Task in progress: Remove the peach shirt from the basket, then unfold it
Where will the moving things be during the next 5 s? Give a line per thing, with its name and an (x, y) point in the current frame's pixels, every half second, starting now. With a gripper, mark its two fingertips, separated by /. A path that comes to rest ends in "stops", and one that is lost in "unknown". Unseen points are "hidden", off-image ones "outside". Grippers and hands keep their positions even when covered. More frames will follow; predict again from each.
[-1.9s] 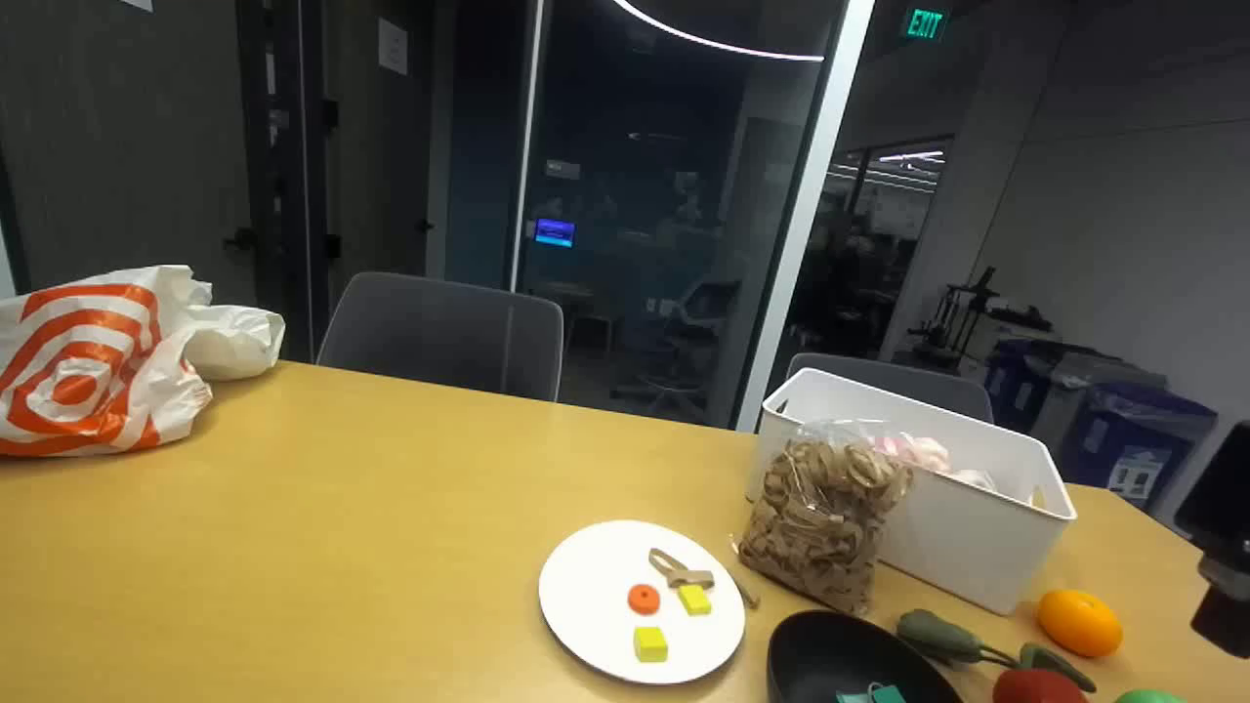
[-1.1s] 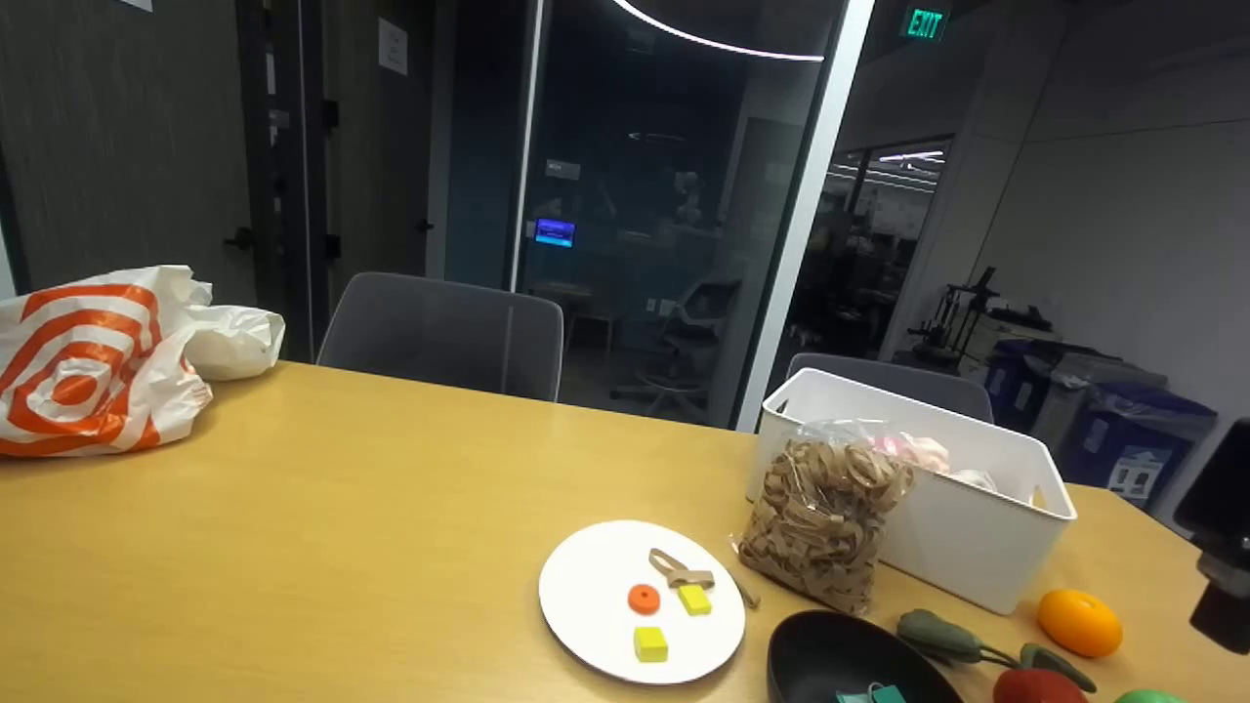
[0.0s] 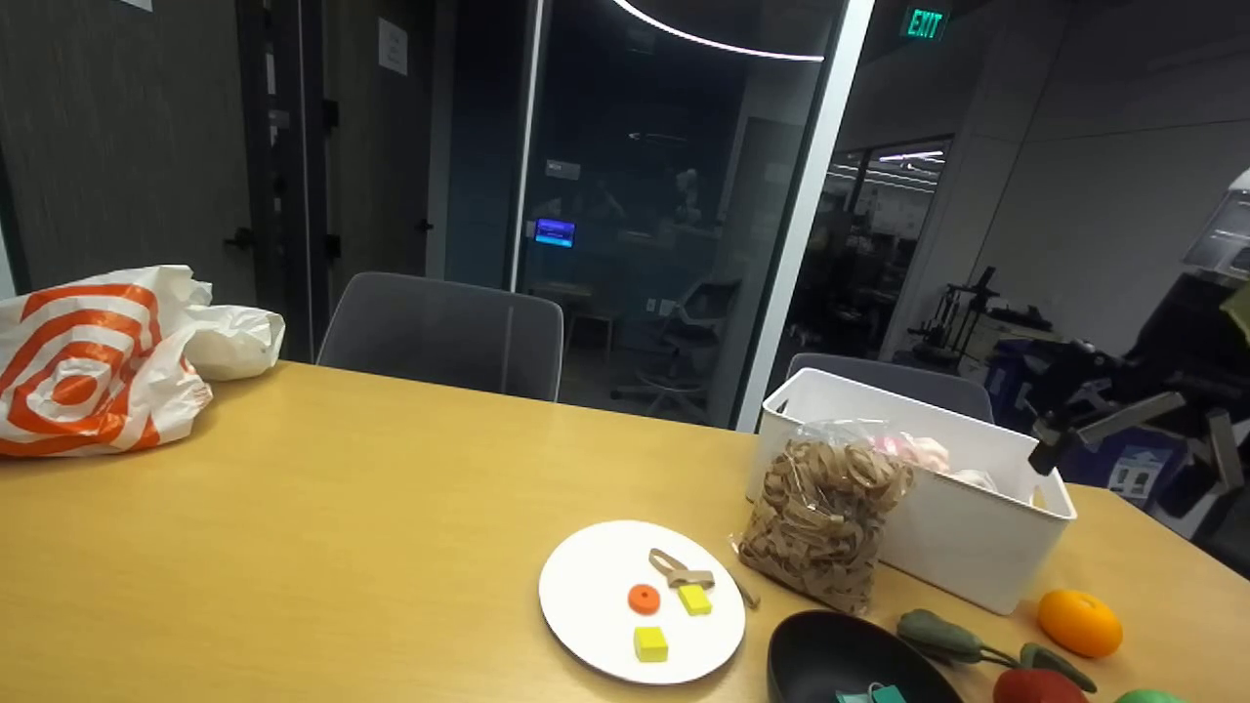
peach printed shirt: (918, 469) (918, 469) (918, 469) (918, 469) (918, 469) (918, 469) (922, 459) (929, 442) (937, 425) (992, 400) (1072, 385)
gripper: (1161, 511)/(1040, 471) (1103, 421)/(1003, 393) (1010, 409)/(932, 389) (988, 430)/(917, 415) (962, 465)/(896, 451) (941, 490)/(890, 479) (910, 484)/(894, 480) (908, 449)/(903, 448) (934, 379)/(929, 378) (1018, 301)/(1011, 300) (1233, 256)/(1224, 254)

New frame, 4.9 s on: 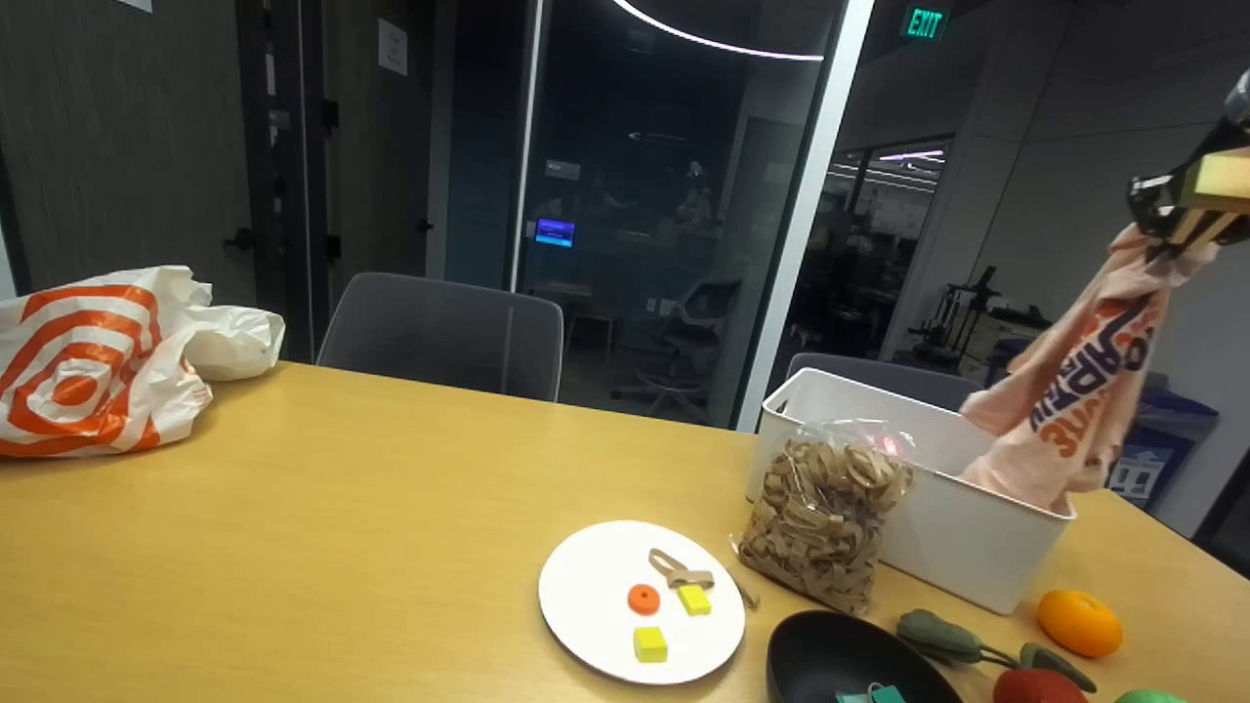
peach printed shirt: (1072, 385) hidden hidden hidden hidden (1221, 668) stops
gripper: (1162, 260)/(1154, 258) outside outside outside outside outside outside/(1196, 534) outside/(1175, 563) outside/(1177, 560) outside outside

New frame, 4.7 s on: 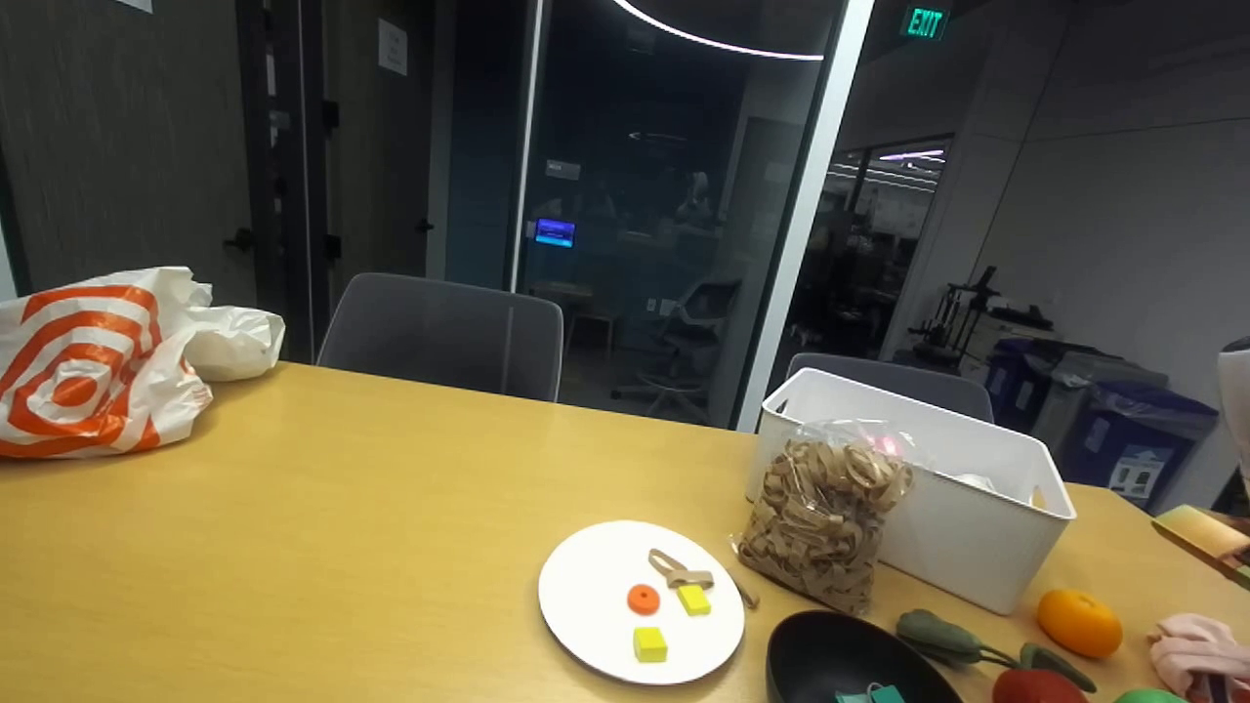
peach printed shirt: (1221, 668) (1220, 665) (1219, 663) (1218, 659) (1207, 637) (1178, 584) (1172, 572) (1168, 601) stops
gripper: outside outside outside outside outside outside (1242, 524)/(1238, 517) (1248, 546)/(1226, 506) outside outside outside/(1233, 543)

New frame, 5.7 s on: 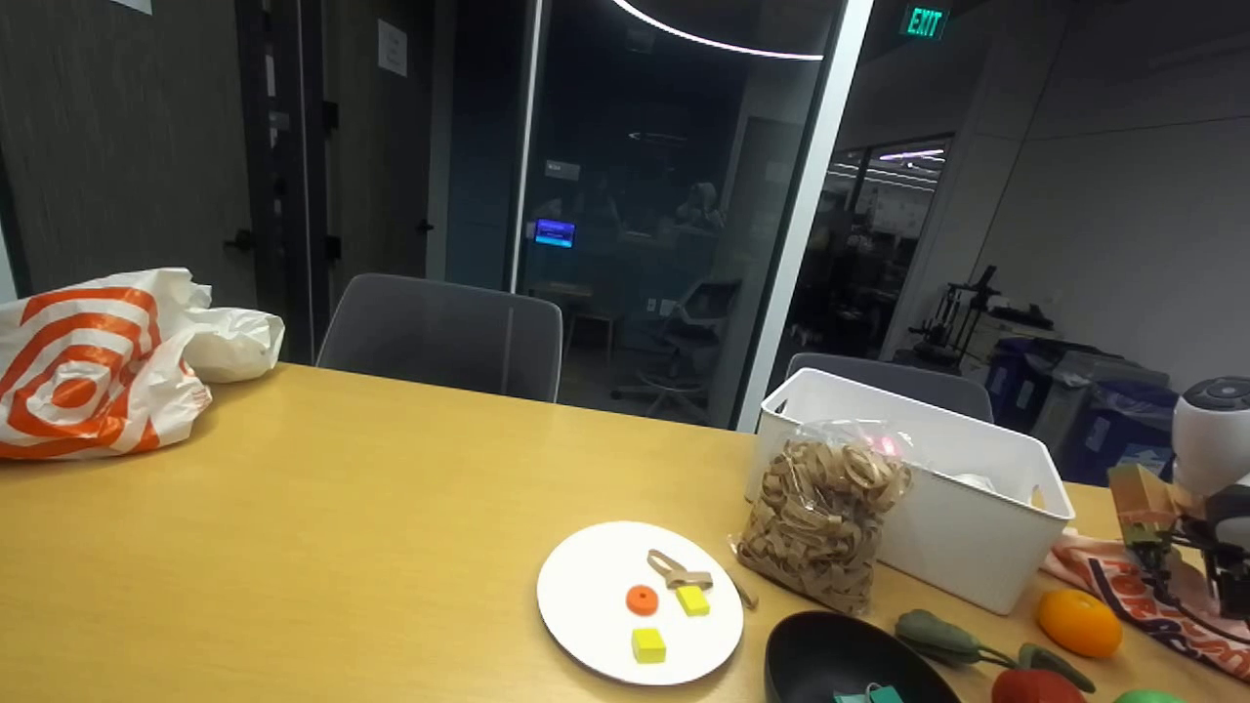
peach printed shirt: (1168, 601) (1168, 601) (1168, 601) (1168, 601) (1168, 600) (1168, 592) (1168, 585) (1168, 565) (1165, 528) (1188, 530) (1219, 547)
gripper: (1232, 614)/(1214, 559) (1216, 596)/(1209, 568) (1213, 573)/(1212, 568) (1193, 579)/(1185, 553) (1192, 597)/(1160, 548) (1181, 596)/(1157, 563) (1180, 571)/(1177, 566) (1202, 537)/(1198, 531) (1217, 471)/(1214, 465) (1231, 446)/(1228, 439) outside

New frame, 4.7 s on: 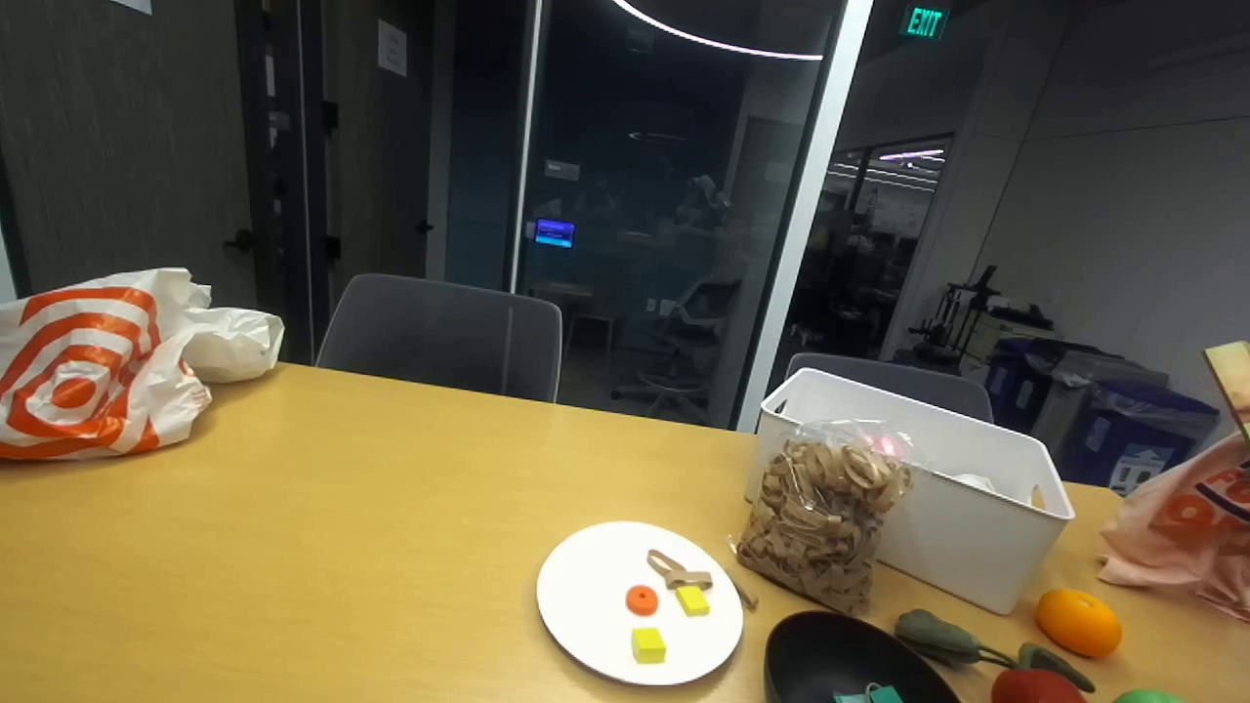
peach printed shirt: (1203, 537) (1231, 557) (1240, 586) (1235, 584) (1230, 583) (1204, 571) (1131, 537) (1107, 537) stops
gripper: outside outside outside outside outside (1210, 498)/(1198, 495) (1144, 424)/(1134, 419) (1140, 432)/(1098, 406) (1220, 491)/(1151, 451) (1200, 544)/(1137, 496) (1159, 607)/(1098, 554)

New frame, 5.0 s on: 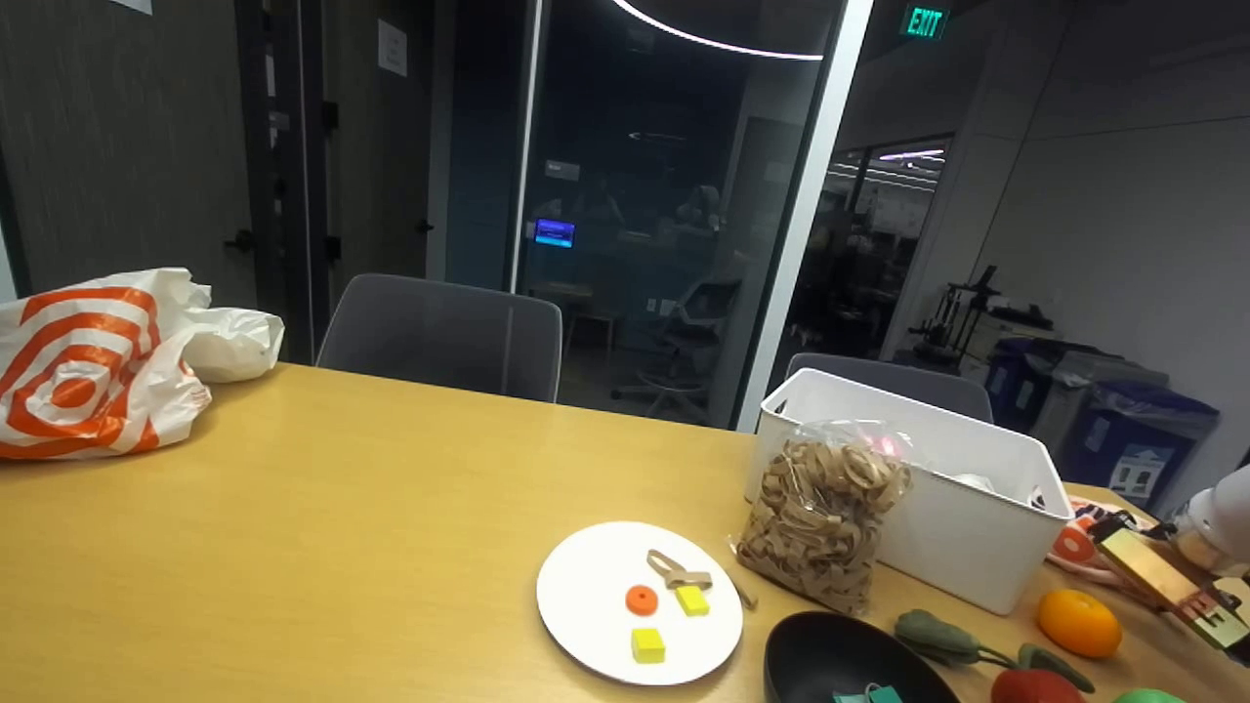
peach printed shirt: (1109, 545) (1109, 545) (1109, 545) (1109, 545) (1109, 545) (1109, 545) (1110, 546) (1117, 556) (1134, 568) (1157, 576) (1160, 577)
gripper: (1159, 607)/(1098, 554) (1178, 544)/(1118, 496) (1187, 543)/(1120, 499) (1190, 574)/(1118, 531) (1190, 583)/(1118, 539) (1171, 589)/(1117, 556) (1150, 582)/(1139, 574) (1174, 593)/(1165, 588) (1240, 617)/(1233, 615) outside outside

